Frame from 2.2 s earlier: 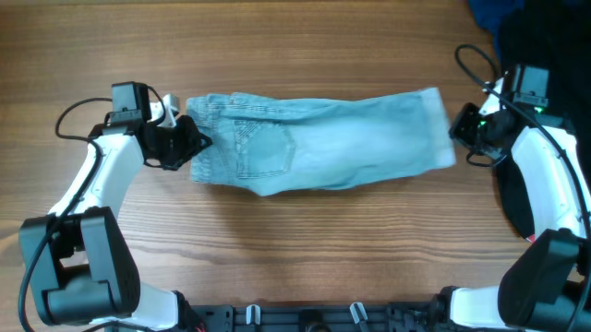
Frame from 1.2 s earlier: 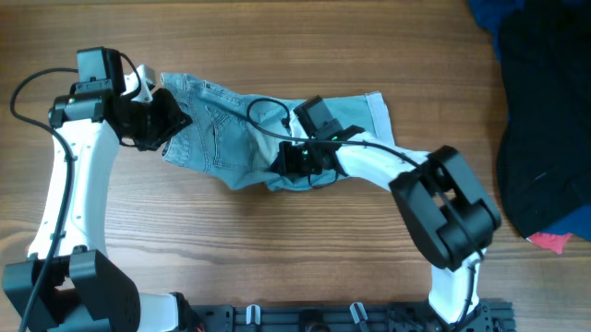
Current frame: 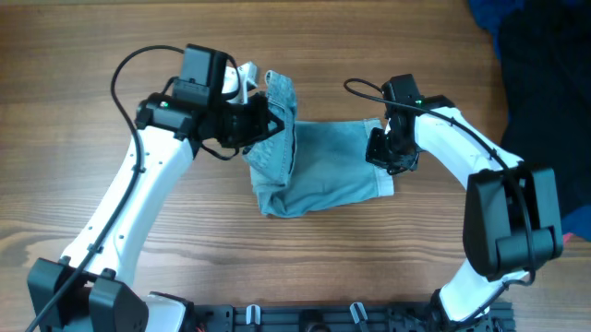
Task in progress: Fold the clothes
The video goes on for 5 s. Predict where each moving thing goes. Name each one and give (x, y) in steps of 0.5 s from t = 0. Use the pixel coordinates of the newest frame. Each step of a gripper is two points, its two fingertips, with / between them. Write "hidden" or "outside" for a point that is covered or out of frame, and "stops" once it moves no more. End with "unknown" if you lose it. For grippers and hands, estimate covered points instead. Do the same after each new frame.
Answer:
light blue denim jeans: (312, 158) (321, 161) (325, 167) (329, 167) (346, 169) (357, 164) (354, 166) (339, 175) (339, 175) (333, 175) (255, 153)
robot's left gripper: (279, 125)/(280, 124) (314, 128)/(315, 128) (323, 126)/(350, 124) (251, 130)/(272, 123) (255, 149)/(270, 145) (268, 106)/(289, 105) (287, 132)/(304, 131) (278, 191)/(279, 191) (291, 123)/(326, 126) (319, 143)/(328, 144) (202, 119)/(204, 118)
robot's right gripper: (378, 164)/(378, 164) (378, 165)/(378, 165) (378, 165)/(378, 165) (362, 181)/(379, 185) (401, 185)/(408, 187) (417, 154)/(429, 158) (397, 178)/(404, 180) (398, 149)/(403, 150) (397, 153)/(404, 154) (397, 155)/(404, 156) (411, 146)/(415, 147)

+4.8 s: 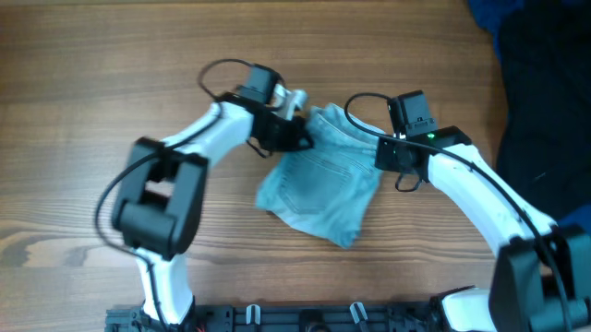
light blue denim jeans: (323, 175) (162, 122) (130, 118) (120, 117) (113, 121) (103, 129) stops
robot's left gripper: (304, 141)/(306, 141) (108, 109)/(110, 108) (39, 109)/(80, 86) (176, 82)/(213, 73) (154, 152)/(188, 131) (183, 128)/(225, 114) (195, 149)/(239, 138) (169, 159)/(219, 151) stops
robot's right gripper: (392, 156)/(395, 156) (414, 152)/(418, 153) (414, 154)/(420, 155) (414, 157)/(421, 159) (415, 160)/(421, 161) (384, 144)/(413, 147) (375, 142)/(421, 148) (398, 160)/(445, 164) (393, 165)/(440, 170) (426, 166)/(476, 164) (414, 171)/(462, 167)

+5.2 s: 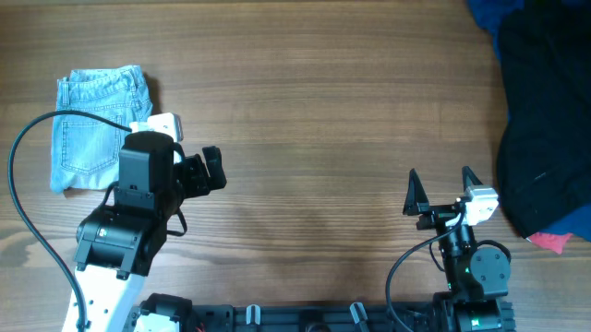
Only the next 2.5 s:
robot's left gripper: (168, 160)/(218, 151) (150, 171)/(201, 159) (140, 191)/(187, 179) (148, 180)/(195, 173) (157, 179)/(204, 176) (157, 179)/(204, 176)

